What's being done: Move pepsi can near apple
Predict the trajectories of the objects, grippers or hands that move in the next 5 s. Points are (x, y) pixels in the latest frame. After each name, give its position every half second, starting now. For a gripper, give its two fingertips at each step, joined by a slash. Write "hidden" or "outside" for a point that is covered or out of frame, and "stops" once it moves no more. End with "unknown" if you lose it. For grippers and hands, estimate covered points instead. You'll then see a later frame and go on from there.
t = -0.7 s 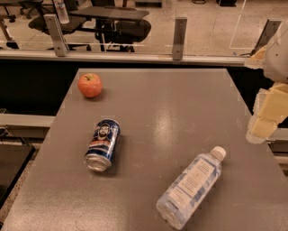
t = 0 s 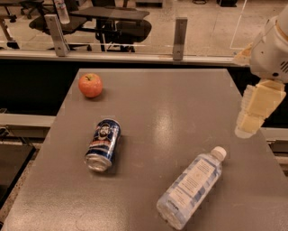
blue pepsi can: (103, 145) (103, 145) (103, 145) (103, 145) (103, 145) (103, 145) (103, 145) (103, 144) (105, 142) (111, 122) (117, 106)
robot gripper: (234, 62)/(242, 135) (197, 63)/(214, 132) (160, 67)/(187, 131) (126, 76)/(166, 136) (88, 96)/(147, 145) (75, 114)/(143, 151) (73, 126)/(140, 153) (80, 132)/(134, 153) (95, 134)/(122, 148) (103, 116)/(125, 129) (112, 100)/(129, 113)

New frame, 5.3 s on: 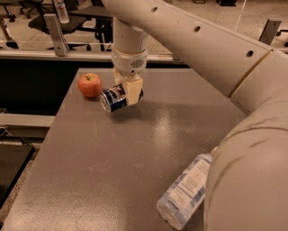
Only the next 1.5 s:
blue pepsi can: (122, 97) (116, 94) (113, 95) (112, 96)
robot gripper: (118, 90)/(132, 105) (114, 88)/(126, 103) (111, 88)/(122, 103) (110, 89)/(121, 104)

